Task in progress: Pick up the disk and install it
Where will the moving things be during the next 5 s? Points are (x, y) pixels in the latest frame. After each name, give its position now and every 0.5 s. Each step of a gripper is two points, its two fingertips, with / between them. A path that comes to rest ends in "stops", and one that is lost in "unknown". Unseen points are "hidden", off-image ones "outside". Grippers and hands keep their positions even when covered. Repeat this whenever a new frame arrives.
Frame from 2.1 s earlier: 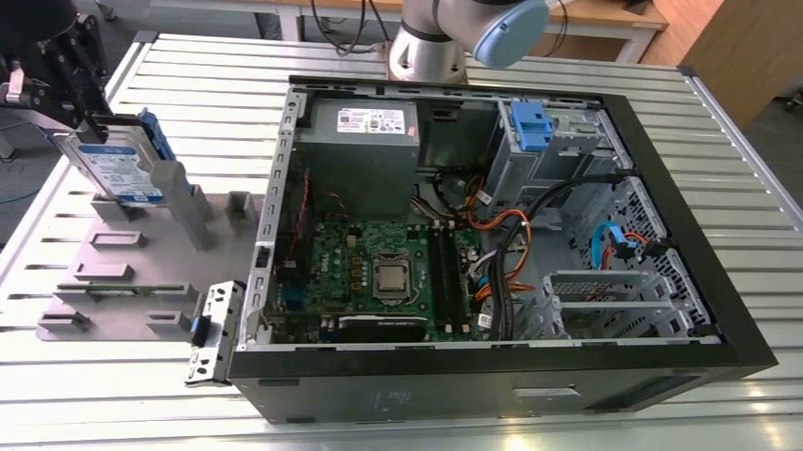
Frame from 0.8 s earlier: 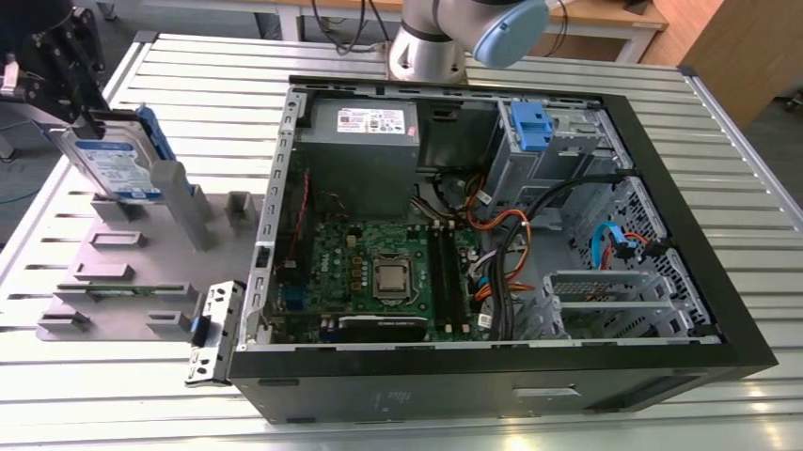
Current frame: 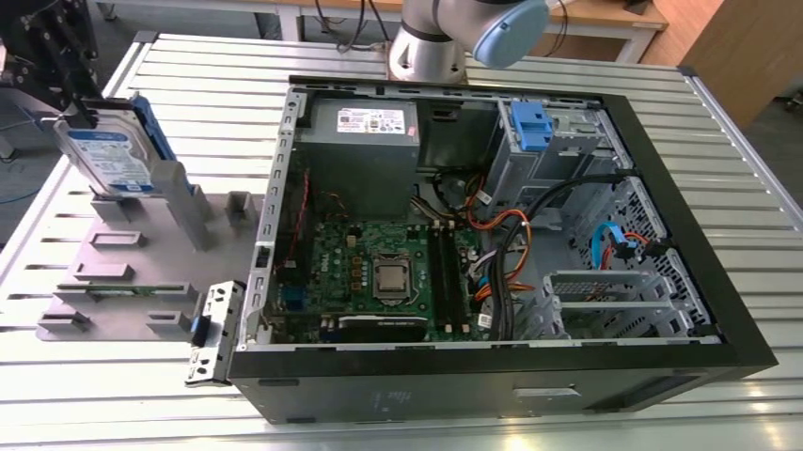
hard disk in blue caddy: (119, 154) (117, 149) (114, 144) (111, 140) (109, 137) (109, 137) (109, 136) (106, 132) (103, 127) (97, 117) (88, 100)
black robot gripper: (82, 125)/(92, 113) (78, 120)/(88, 107) (75, 115)/(85, 102) (71, 110)/(81, 97) (69, 107)/(79, 94) (69, 106)/(79, 93) (68, 104)/(78, 92) (64, 100)/(74, 87) (60, 95)/(70, 82) (51, 81)/(61, 69) (38, 60)/(48, 48)

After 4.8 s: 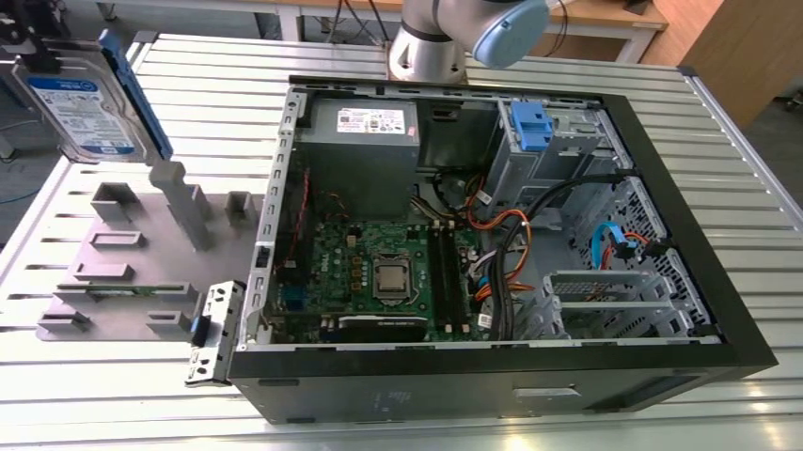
hard disk in blue caddy: (92, 108) (81, 89) (72, 71) (63, 54) (57, 44) (55, 37) (56, 37) (57, 37) (59, 36) (63, 36) (66, 36)
black robot gripper: (44, 69)/(54, 56) (28, 46)/(39, 34) (14, 24)/(25, 15) (2, 3)/(14, 0) outside outside outside outside outside outside outside

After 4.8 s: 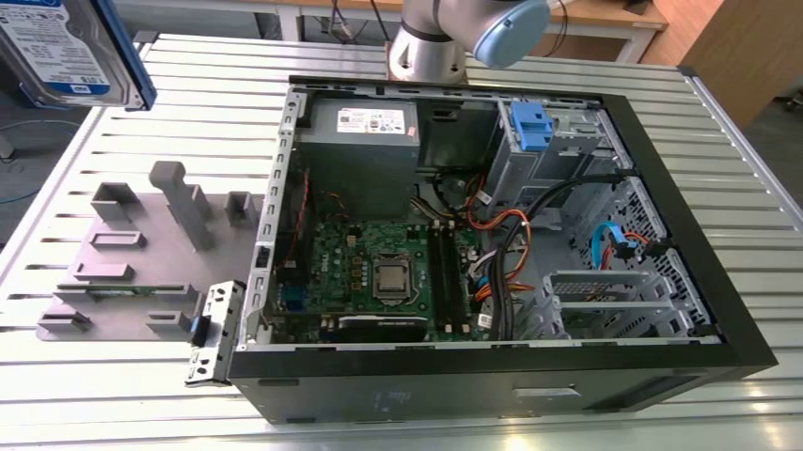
hard disk in blue caddy: (65, 36) (66, 36) (68, 37) (72, 37) (76, 38) (82, 38) (89, 38) (97, 38) (106, 39) (115, 39) (125, 40)

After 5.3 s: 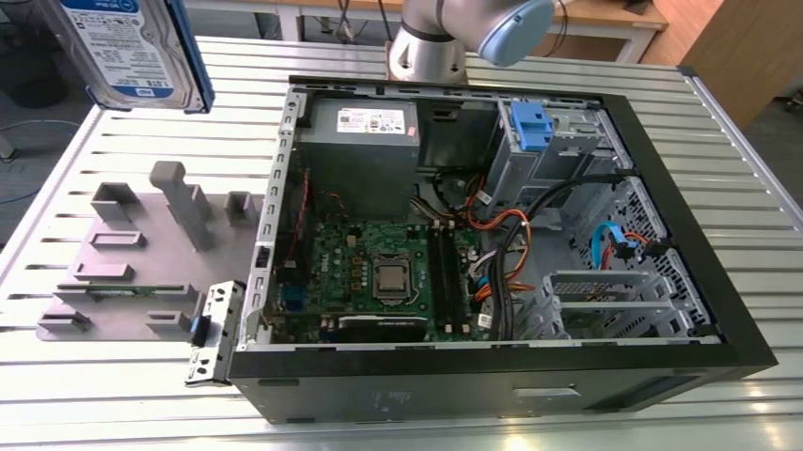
hard disk in blue caddy: (130, 40) (141, 40) (153, 41) (166, 41) (174, 41) (185, 42) (195, 43) (205, 43) (215, 44) (227, 44) (239, 44)

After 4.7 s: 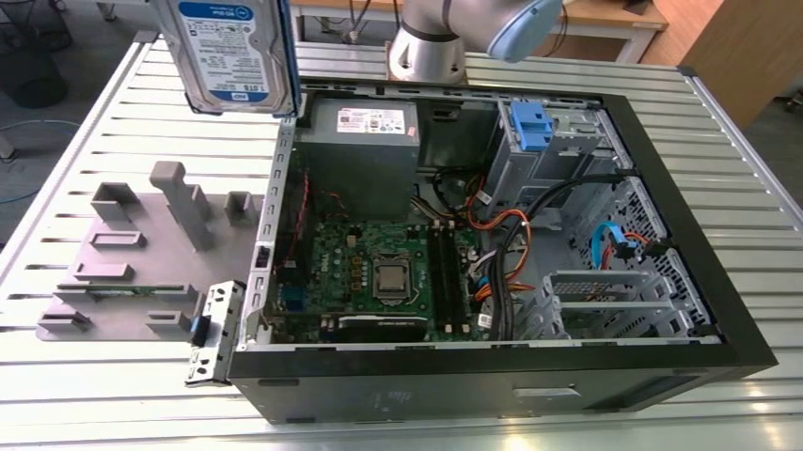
hard disk in blue caddy: (232, 44) (244, 45) (256, 45) (268, 46) (279, 47) (291, 47) (302, 48) (312, 49) (323, 50) (332, 50) (341, 50)
black robot gripper: outside outside outside outside outside outside outside outside (317, 3)/(320, 0) (326, 3)/(328, 0) (336, 3)/(338, 0)

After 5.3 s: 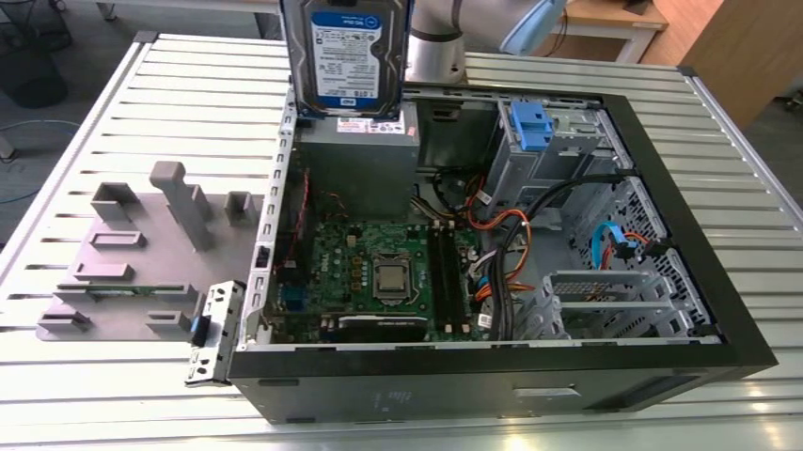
hard disk in blue caddy: (346, 50) (356, 51) (365, 51) (373, 52) (381, 53) (389, 53) (397, 54) (405, 54) (412, 55) (419, 55) (427, 55)
black robot gripper: (343, 4)/(344, 0) (353, 5)/(354, 0) (363, 6)/(364, 0) (372, 7)/(373, 0) (381, 8)/(382, 0) (391, 8)/(391, 0) (400, 9)/(400, 0) (409, 9)/(409, 0) (417, 10)/(417, 0) (424, 11)/(424, 1) (433, 11)/(433, 1)

